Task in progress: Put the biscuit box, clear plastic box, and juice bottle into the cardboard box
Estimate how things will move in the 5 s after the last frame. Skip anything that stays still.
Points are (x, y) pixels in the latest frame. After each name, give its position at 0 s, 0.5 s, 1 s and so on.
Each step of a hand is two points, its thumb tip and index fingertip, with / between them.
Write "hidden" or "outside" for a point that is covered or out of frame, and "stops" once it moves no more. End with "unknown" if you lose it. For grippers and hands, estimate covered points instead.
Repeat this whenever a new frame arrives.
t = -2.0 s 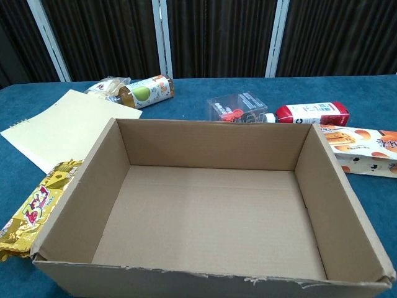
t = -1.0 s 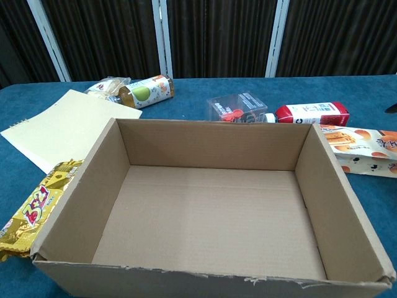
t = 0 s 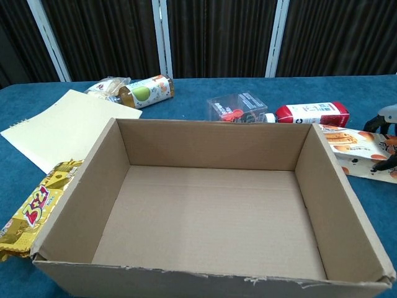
orange and white biscuit box: (374, 155) (380, 106) (365, 63) (252, 87) (185, 148) (188, 211) stops
right robot hand: (372, 170)/(363, 133) (387, 124)/(379, 81) (374, 84)/(362, 33) (258, 111)/(239, 51) (200, 152)/(178, 88) (218, 161)/(183, 95) (238, 140)/(202, 84) (257, 133)/(222, 93) (246, 120)/(214, 87) (238, 122)/(209, 92) (239, 126)/(211, 98)

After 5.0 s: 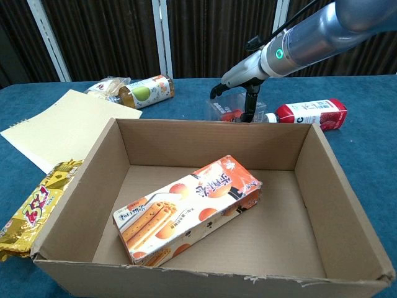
clear plastic box: (235, 114) (231, 119) (225, 99) (223, 62) (229, 110) (247, 172) stops
red juice bottle: (308, 115) (308, 115) (308, 115) (308, 115) (308, 115) (308, 115) (308, 115) (308, 115) (308, 115) (310, 115) (319, 115)
right robot hand: (239, 127)/(212, 98) (236, 127)/(215, 109) (227, 107)/(203, 76) (225, 73)/(197, 31) (231, 124)/(196, 74) (261, 154)/(215, 98) (297, 102)/(251, 52) (315, 86)/(276, 45) (327, 121)/(291, 85) (322, 135)/(289, 104) (317, 130)/(292, 109)

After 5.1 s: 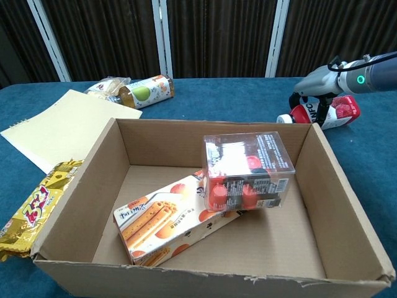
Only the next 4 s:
red juice bottle: (321, 115) (315, 104) (287, 89) (237, 64) (190, 71) (163, 119) (143, 176) (123, 183) (123, 183)
right robot hand: (316, 129)/(293, 110) (304, 119)/(285, 98) (278, 110)/(256, 85) (225, 92)/(196, 52) (175, 108)/(139, 56) (170, 133)/(121, 71) (187, 145)/(122, 70) (215, 96)/(153, 22) (300, 55)/(279, 0)

